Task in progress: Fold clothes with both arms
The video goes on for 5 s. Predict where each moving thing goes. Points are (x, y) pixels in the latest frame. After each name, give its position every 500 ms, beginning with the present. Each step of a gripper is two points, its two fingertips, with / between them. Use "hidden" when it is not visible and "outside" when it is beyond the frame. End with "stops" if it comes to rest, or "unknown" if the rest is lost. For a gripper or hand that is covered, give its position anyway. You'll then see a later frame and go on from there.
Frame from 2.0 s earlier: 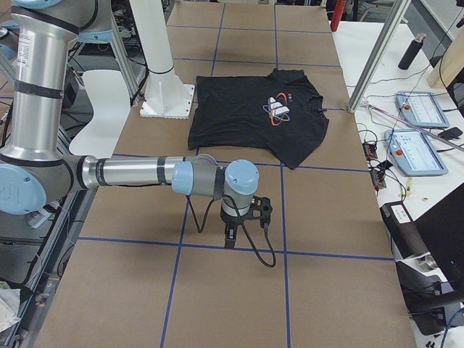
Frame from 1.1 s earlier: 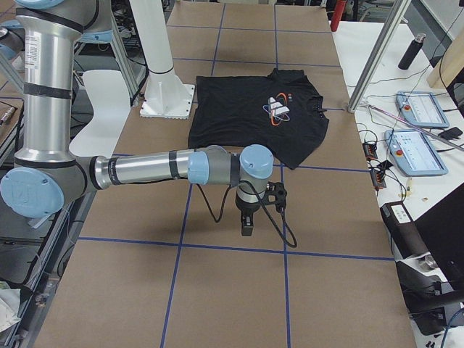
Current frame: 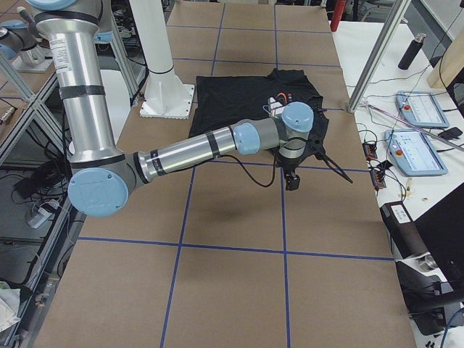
robot's left gripper: outside/(284, 1) (289, 5)/(286, 10) stops
robot's right gripper: (278, 169)/(287, 189) (291, 157)/(300, 176) (292, 154)/(299, 172) (291, 155)/(297, 171) (289, 158)/(294, 170) (289, 161)/(293, 171) (289, 162)/(292, 171) (289, 164)/(292, 170) (290, 166)/(291, 168) (292, 162)/(292, 163) (297, 143)/(297, 143)

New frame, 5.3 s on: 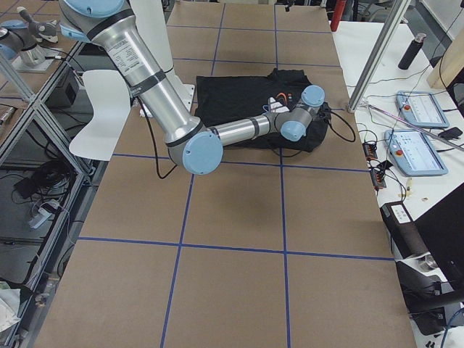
robot's left gripper: (290, 8)/(287, 12) (289, 8)/(287, 13) (289, 9)/(287, 13) (290, 9)/(288, 14) (299, 18)/(298, 22) (303, 42)/(302, 47) (305, 58)/(305, 63) (304, 65)/(304, 71) (303, 68)/(303, 73) stops
robot's right gripper: (298, 126)/(298, 126) (295, 110)/(295, 110) (295, 109)/(296, 109) (298, 96)/(299, 107) (302, 84)/(303, 100) (302, 81)/(303, 98) (303, 82)/(304, 98) (305, 84)/(306, 101) stops

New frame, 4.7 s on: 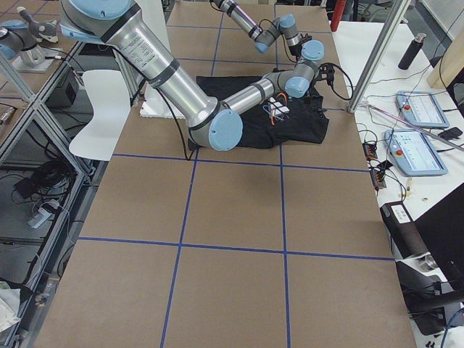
robot's left gripper: (303, 70)/(303, 73) (303, 71)/(303, 74) (303, 72)/(302, 74) (303, 72)/(303, 73) (305, 71)/(305, 71) (302, 68)/(302, 68) (289, 87)/(289, 87) (295, 90)/(295, 90) (297, 90)/(297, 90) (296, 92)/(296, 92) (295, 89)/(297, 93)

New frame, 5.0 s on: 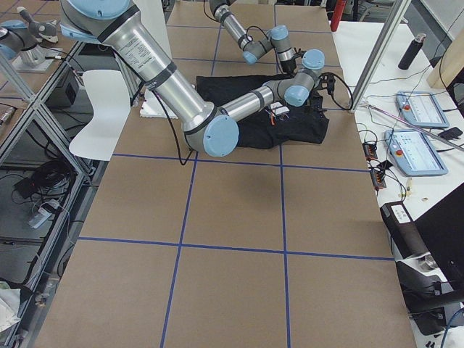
robot's left gripper: (295, 88)/(298, 93) (304, 77)/(307, 82) (300, 70)/(302, 76) (294, 68)/(295, 73) (287, 75)/(288, 80) (287, 78)/(287, 80) (284, 77)/(284, 77) (279, 80)/(279, 80) (271, 86)/(271, 86) (265, 84)/(264, 88) (259, 71)/(257, 76)
robot's right gripper: (305, 95)/(306, 111) (305, 94)/(306, 110) (305, 93)/(305, 110) (304, 94)/(304, 111) (304, 95)/(304, 112) (304, 96)/(304, 112) (304, 97)/(304, 113) (303, 101)/(304, 117) stops

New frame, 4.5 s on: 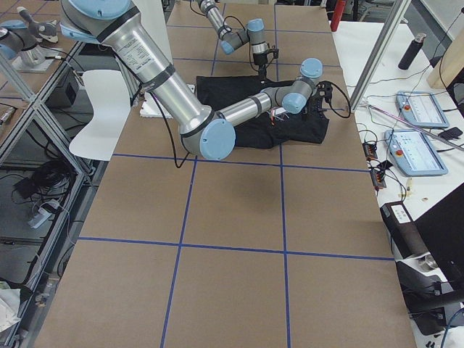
robot's left gripper: (265, 85)/(264, 88) (260, 73)/(257, 77) (250, 58)/(249, 62) (243, 52)/(243, 53) (227, 60)/(228, 60) (208, 68)/(209, 69) (201, 72)/(203, 75) (198, 76)/(199, 78) stops
robot's right gripper: (302, 103)/(303, 119) (301, 102)/(301, 119) (285, 111)/(285, 128) (267, 119)/(265, 137) (242, 127)/(240, 144) (232, 128)/(230, 145) stops

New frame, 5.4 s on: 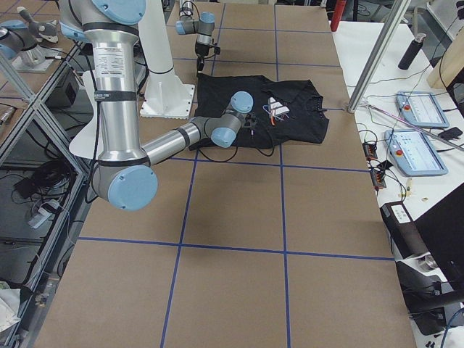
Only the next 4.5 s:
robot's right gripper: (226, 122)/(224, 140) (217, 118)/(215, 135) (208, 122)/(206, 138) (203, 128)/(201, 144) (197, 131)/(195, 146) (196, 134)/(194, 149) (195, 138)/(194, 148) (195, 140)/(194, 149) (193, 142)/(192, 147) (194, 144)/(194, 144)

